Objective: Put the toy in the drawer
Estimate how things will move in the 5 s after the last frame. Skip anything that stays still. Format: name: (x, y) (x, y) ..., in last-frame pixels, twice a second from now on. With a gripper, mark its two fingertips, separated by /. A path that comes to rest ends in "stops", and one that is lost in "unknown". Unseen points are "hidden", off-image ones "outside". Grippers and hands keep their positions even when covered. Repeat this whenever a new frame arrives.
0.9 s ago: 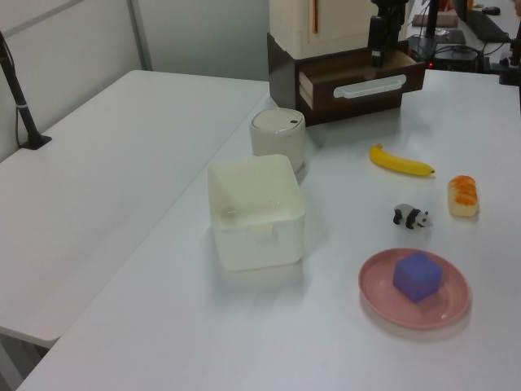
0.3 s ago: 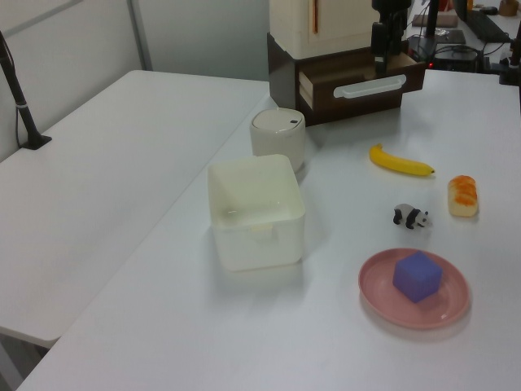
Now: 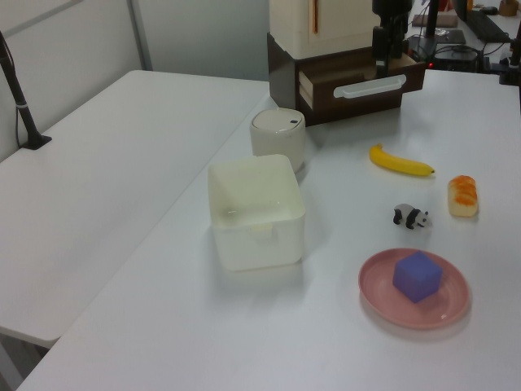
panda toy: (411, 217) (411, 217) (411, 217) (411, 217) (411, 217) (396, 175) (376, 106) (361, 67) (356, 72) (347, 83) (347, 83)
gripper: (395, 59)/(382, 75) (400, 100)/(390, 119) (409, 158)/(395, 177) (418, 195)/(403, 216) (411, 211)/(403, 221) (401, 176)/(395, 185) (375, 98)/(370, 104) (361, 56)/(358, 63) (363, 50)/(360, 62) (345, 58)/(338, 76) (343, 77)/(332, 97)

